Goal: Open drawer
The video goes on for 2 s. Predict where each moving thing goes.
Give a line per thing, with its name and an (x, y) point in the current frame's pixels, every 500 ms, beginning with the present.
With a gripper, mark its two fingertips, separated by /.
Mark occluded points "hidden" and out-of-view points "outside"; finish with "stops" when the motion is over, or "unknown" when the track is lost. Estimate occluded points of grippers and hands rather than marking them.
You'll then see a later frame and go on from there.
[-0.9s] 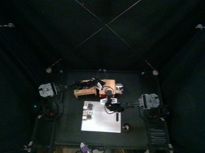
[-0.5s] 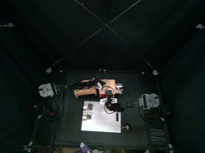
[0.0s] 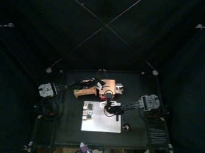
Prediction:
wooden drawer with red front: (107, 93) (107, 96) (106, 99) (106, 102) (106, 102)
robot's right gripper: (103, 102)/(107, 102) (103, 107)/(107, 106) (103, 110)/(107, 109) (103, 111)/(107, 110) (102, 111)/(108, 110)

